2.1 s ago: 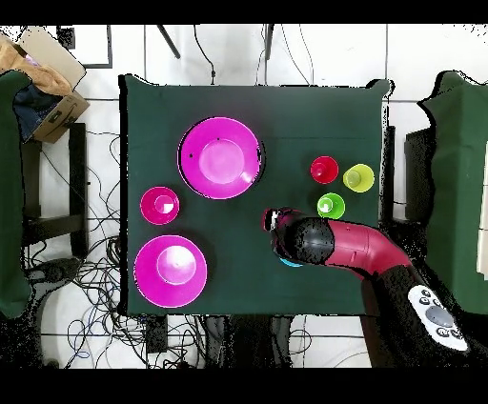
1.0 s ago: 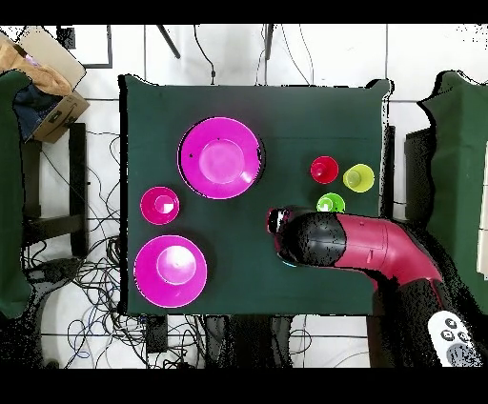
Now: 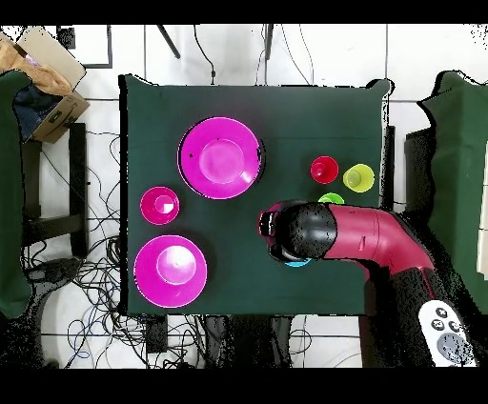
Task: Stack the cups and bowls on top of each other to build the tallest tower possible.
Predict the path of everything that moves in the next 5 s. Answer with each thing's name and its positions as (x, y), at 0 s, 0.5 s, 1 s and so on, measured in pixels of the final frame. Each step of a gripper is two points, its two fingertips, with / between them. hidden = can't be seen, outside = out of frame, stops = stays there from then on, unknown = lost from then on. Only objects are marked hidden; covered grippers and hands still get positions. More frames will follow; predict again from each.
gripper: (284, 222)/(284, 222) (281, 223)/(281, 223) (274, 223)/(289, 224) (275, 221)/(293, 223) (260, 240)/(278, 241) (221, 259)/(238, 258) (202, 253)/(220, 252) (195, 235)/(213, 233) (180, 241)/(198, 238) (183, 222)/(201, 219) (206, 214)/(223, 212)

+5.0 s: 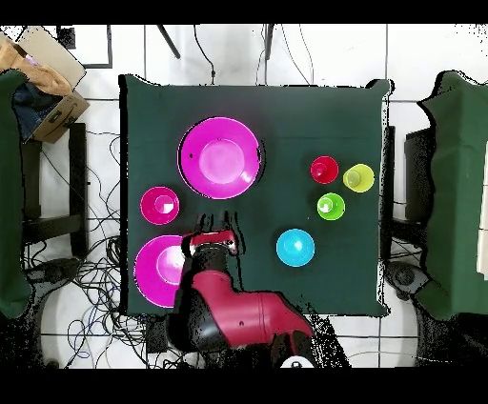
gripper: (208, 214)/(225, 212) (221, 216)/(238, 214) (229, 249)/(244, 248) (220, 273)/(235, 271) (213, 270)/(228, 268) (212, 288)/(227, 285) (211, 280)/(226, 278) (207, 266)/(222, 263) (204, 259)/(219, 256) (204, 255)/(218, 251) (203, 250)/(218, 246)

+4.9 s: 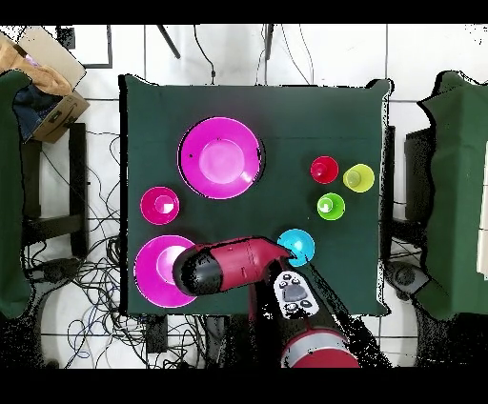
magenta bowl: (171, 271) (171, 271) (171, 269) (172, 268) (165, 272) (165, 272) (165, 272) (165, 272) (165, 272) (173, 268) (176, 261)
gripper: (203, 251)/(217, 247) (203, 250)/(217, 247) (210, 250)/(224, 248) (209, 250)/(223, 248) (210, 240)/(225, 237) (210, 236)/(225, 234) (207, 241)/(222, 239) (195, 250)/(210, 247) (184, 252)/(198, 248) (191, 250)/(203, 244) (194, 246)/(206, 241)

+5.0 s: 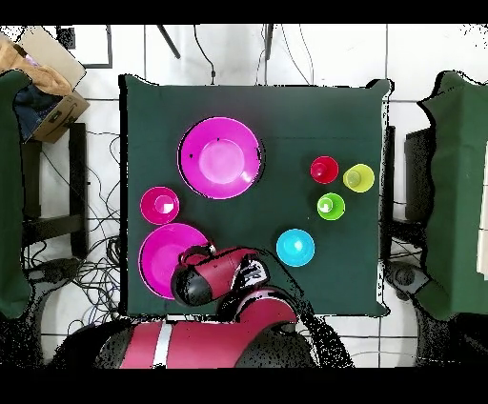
magenta bowl: (176, 261) (176, 261) (178, 264) (175, 263) (164, 271) (164, 236) (184, 189) (198, 149) (231, 141) (242, 141) (237, 138)
gripper: (194, 246)/(206, 241) (195, 246)/(207, 241) (204, 253)/(206, 253) (205, 267)/(205, 267) (202, 271)/(202, 271) (208, 229)/(208, 229) (221, 173)/(221, 173) (243, 147)/(243, 147) (277, 144)/(277, 144) (286, 143)/(286, 143) (277, 139)/(277, 139)

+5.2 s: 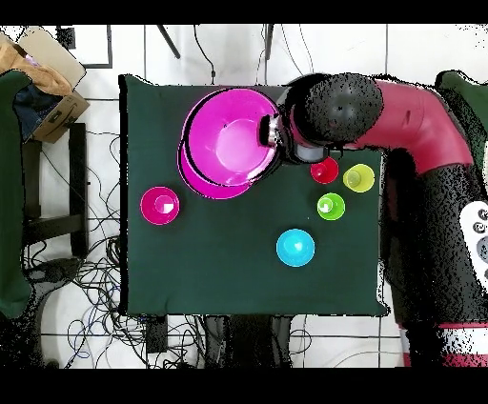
magenta bowl: (233, 137) (226, 143) (218, 149) (219, 150) (230, 146) (227, 172) (223, 176) (219, 167) stops
gripper: (276, 139)/(276, 139) (269, 142)/(269, 142) (259, 148)/(259, 148) (259, 140)/(259, 140) (269, 143)/(269, 143) (263, 173)/(263, 173) (260, 175)/(260, 175) (256, 158)/(256, 158) stops

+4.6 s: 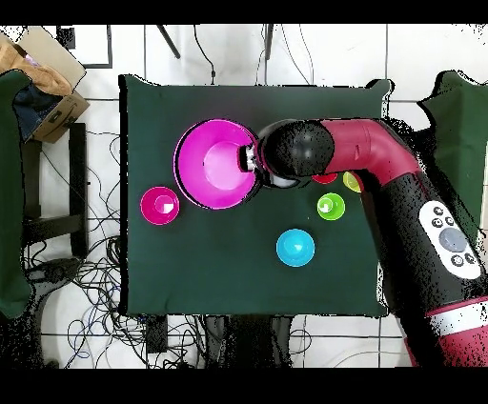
gripper: (255, 157)/(255, 157) (254, 157)/(257, 157) (246, 158)/(263, 156) (246, 158)/(263, 156) (278, 169)/(298, 165) (323, 160)/(346, 152) (371, 149)/(394, 144) (370, 151)/(391, 147) (338, 144)/(358, 139) (314, 152)/(332, 145) (306, 153)/(324, 146)

